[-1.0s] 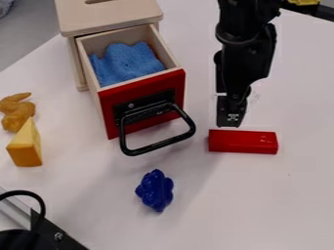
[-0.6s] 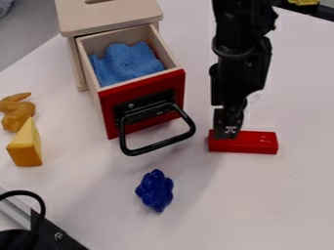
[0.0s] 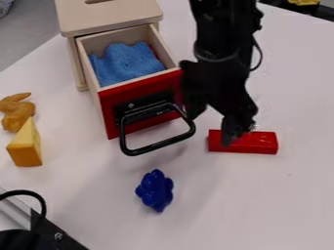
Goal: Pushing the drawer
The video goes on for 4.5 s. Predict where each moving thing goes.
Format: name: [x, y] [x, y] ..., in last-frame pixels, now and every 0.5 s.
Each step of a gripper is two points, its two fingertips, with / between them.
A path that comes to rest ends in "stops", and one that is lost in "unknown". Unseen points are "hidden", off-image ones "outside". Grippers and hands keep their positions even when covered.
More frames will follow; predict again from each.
red-fronted wooden drawer with black handle: [135, 86] [135, 86] [135, 86] [135, 86] [133, 84] [129, 79] [125, 74] [119, 58] [116, 49] [114, 43]
black robot gripper: [226, 145]/[192, 118] [210, 146]/[160, 135] [192, 137]/[143, 136] [181, 122]/[135, 127] [188, 107]/[144, 113] [183, 94]/[143, 103] [174, 88]/[133, 95] [159, 58]/[118, 70] [151, 45]/[111, 57] [145, 34]/[105, 46]

